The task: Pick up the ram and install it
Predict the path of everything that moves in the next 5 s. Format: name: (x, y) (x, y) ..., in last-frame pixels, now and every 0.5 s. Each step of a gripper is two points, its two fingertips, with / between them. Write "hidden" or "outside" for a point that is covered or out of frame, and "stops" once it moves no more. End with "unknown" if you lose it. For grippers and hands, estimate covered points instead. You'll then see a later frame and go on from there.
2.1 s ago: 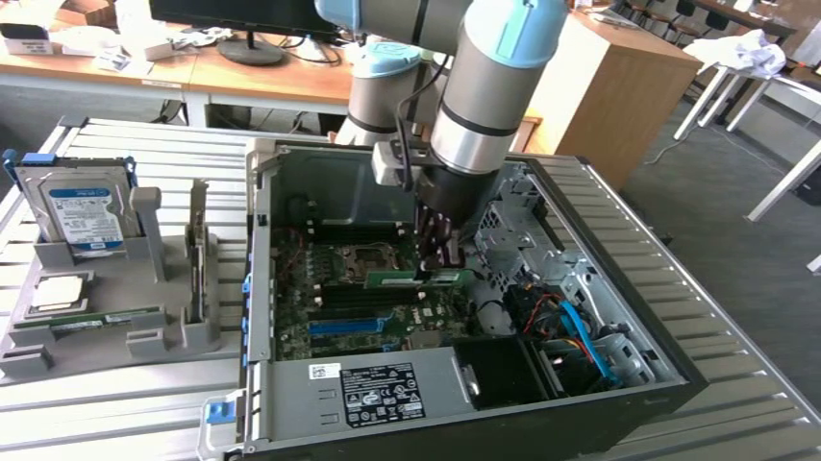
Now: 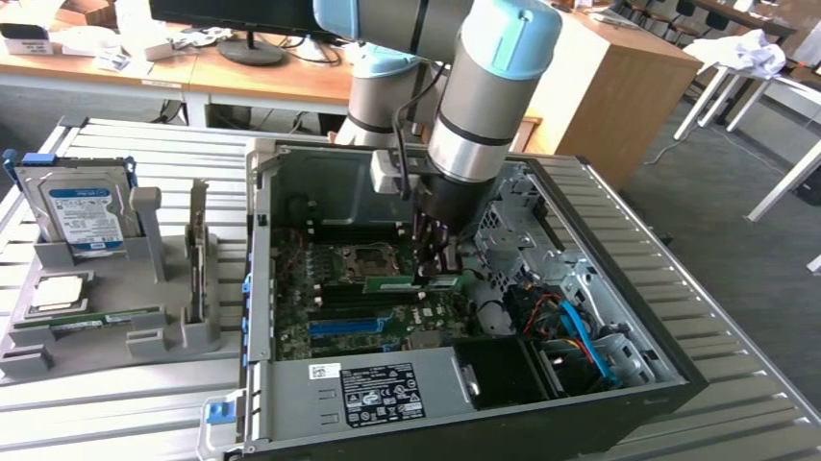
green RAM stick: (414, 284) (413, 284) (413, 284) (413, 283) (412, 282) (407, 282) (400, 282) (395, 283) (390, 284) (386, 284) (384, 283)
gripper: (419, 282)/(419, 283) (419, 284)/(419, 285) (419, 284)/(419, 285) (418, 281)/(418, 282) (417, 280)/(417, 281) (413, 280)/(414, 281) (405, 280)/(406, 281) (394, 282)/(394, 283) stops

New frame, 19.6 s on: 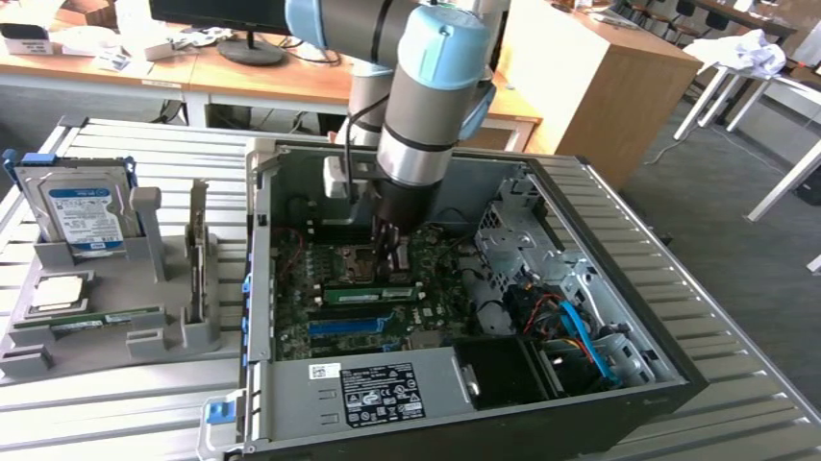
gripper: (379, 281)/(380, 282) (394, 281)/(394, 281) (403, 279)/(403, 279) (414, 279)/(414, 279) (426, 278)/(426, 278) (437, 277)/(437, 277) (442, 272)/(442, 272) (447, 268)/(447, 268) (451, 261)/(451, 261) stops

